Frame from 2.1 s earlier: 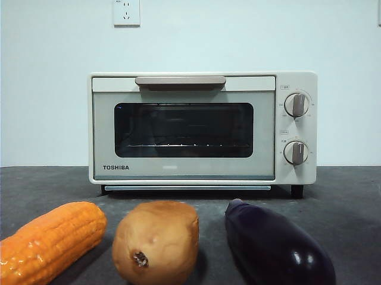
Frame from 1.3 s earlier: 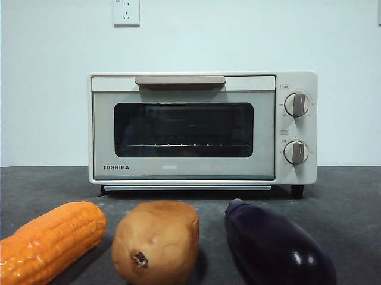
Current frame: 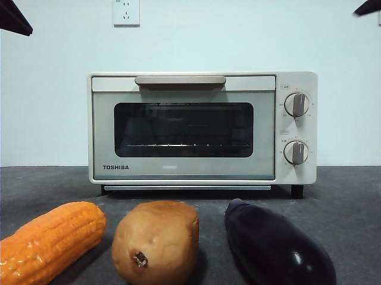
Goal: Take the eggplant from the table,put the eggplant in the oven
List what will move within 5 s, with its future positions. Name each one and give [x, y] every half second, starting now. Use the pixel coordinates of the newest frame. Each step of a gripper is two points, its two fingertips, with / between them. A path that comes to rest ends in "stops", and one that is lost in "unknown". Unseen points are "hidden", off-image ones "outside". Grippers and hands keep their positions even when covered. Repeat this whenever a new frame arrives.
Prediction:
purple eggplant: [276, 249] [276, 249] [288, 248] [307, 248] hidden hidden hidden [321, 27] [238, 81] [185, 121] [191, 134]
oven door with glass window: [184, 128] [184, 128] [184, 128] [184, 128] [184, 128] [184, 128] [181, 142] [180, 191] stops
left gripper: [29, 35]/[32, 30] [32, 35]/[35, 30] [31, 37]/[34, 32] [61, 35]/[64, 31] [139, 27]/[143, 23] [160, 77]/[165, 75] [145, 79]/[152, 77] [98, 22]/[104, 18] [15, 112]/[20, 108] [3, 119]/[8, 115] [3, 119]/[8, 114]
right gripper: [355, 14]/[380, 48] [265, 117]/[317, 138] [230, 220]/[280, 218] [239, 220]/[275, 215] outside outside outside outside [207, 76]/[216, 68] [165, 126]/[171, 117] [167, 138]/[174, 128]

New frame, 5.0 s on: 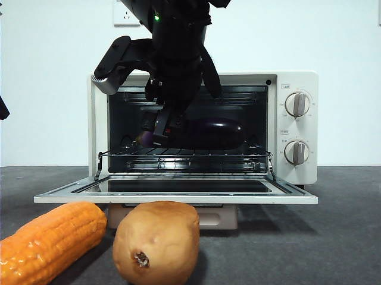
oven door with glass window: [180, 191] [180, 191] [180, 191] [180, 191] [180, 185] [182, 147] [183, 130] stops
left gripper: [3, 119]/[8, 114] [6, 128]/[11, 124] [21, 195]/[27, 191] [40, 223]/[46, 217] [50, 208]/[55, 202] [70, 150]/[73, 145] [79, 90]/[81, 85] [71, 40]/[74, 36] [42, 42]/[45, 38] [6, 86]/[9, 80] [2, 90]/[5, 84]
right gripper: [167, 139]/[174, 129] [147, 137]/[160, 124] [190, 21]/[194, 16] outside outside outside outside outside [324, 73]/[329, 77] [326, 106]/[329, 111] [338, 123]/[341, 129]

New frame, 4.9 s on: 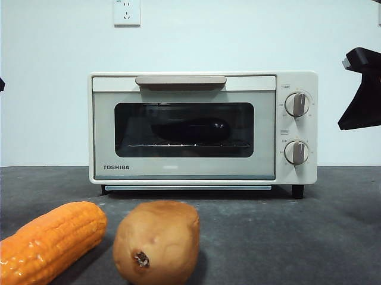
right gripper: [338, 123]/[341, 129] [338, 123]/[341, 129] [337, 121]/[340, 127] [346, 102]/[349, 107] outside outside outside outside outside outside outside

